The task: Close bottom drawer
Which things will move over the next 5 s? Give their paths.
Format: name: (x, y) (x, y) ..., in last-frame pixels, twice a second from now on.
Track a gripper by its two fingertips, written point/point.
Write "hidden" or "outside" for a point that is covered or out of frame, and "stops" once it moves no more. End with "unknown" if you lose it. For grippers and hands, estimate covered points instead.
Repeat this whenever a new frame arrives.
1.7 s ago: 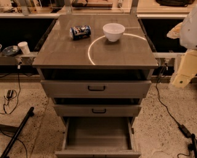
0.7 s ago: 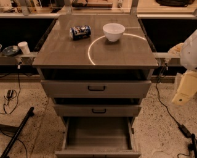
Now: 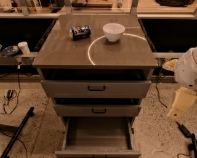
robot gripper with yellow fingers: (163, 66)/(171, 119) (159, 74)/(166, 126) (155, 81)/(161, 132) (153, 86)/(158, 138) (150, 91)/(154, 143) (148, 96)/(150, 148) (145, 99)/(147, 151) (143, 103)/(144, 153) (144, 108)/(143, 155) (144, 111)/(143, 156) (141, 115)/(141, 157)

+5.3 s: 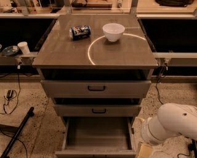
robot gripper with yellow fingers: (138, 118)/(139, 157) (128, 123)/(131, 157) (118, 129)/(123, 157) (115, 132)/(120, 157) (113, 135)/(118, 157) (111, 137)/(116, 157) (110, 140)/(115, 157) (110, 142)/(114, 157) (110, 143)/(114, 157) stops

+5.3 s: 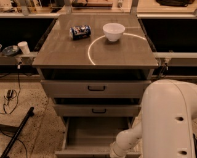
robot gripper with yellow fingers: (111, 144)/(114, 157) (111, 144)/(114, 157) (111, 143)/(113, 157) (112, 143)/(114, 157) (113, 143)/(114, 157) (114, 142)/(115, 157) (116, 140)/(115, 157) (115, 142)/(115, 157) (115, 143)/(116, 157) (115, 144)/(116, 157) (115, 145)/(116, 157)

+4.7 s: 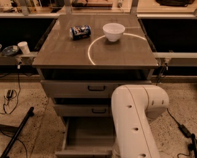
gray drawer with black handle: (98, 138) (98, 140) (98, 142) stops
robot gripper with yellow fingers: (115, 144)/(116, 157) (115, 146)/(116, 157) (116, 148)/(116, 157) (116, 147)/(116, 157) (115, 146)/(116, 157) (115, 145)/(116, 157) (115, 145)/(115, 157) (115, 143)/(115, 157) stops

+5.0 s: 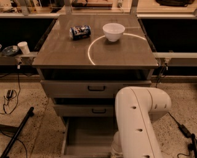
robot gripper with yellow fingers: (115, 142)/(115, 157) (115, 141)/(115, 157) (116, 140)/(115, 157) (119, 136)/(117, 157) (121, 134)/(118, 157) (123, 136)/(119, 157) (125, 136)/(121, 157) (127, 136)/(122, 157) (129, 137)/(122, 157) (130, 137)/(122, 157) (132, 138)/(122, 157)

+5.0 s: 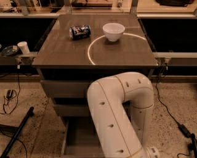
robot gripper with yellow fingers: (132, 138)/(122, 157) (132, 135)/(117, 157) (132, 136)/(117, 157) (133, 138)/(118, 157) (135, 141)/(119, 157) (137, 144)/(123, 157) (139, 145)/(124, 157) (142, 151)/(129, 157) outside outside outside

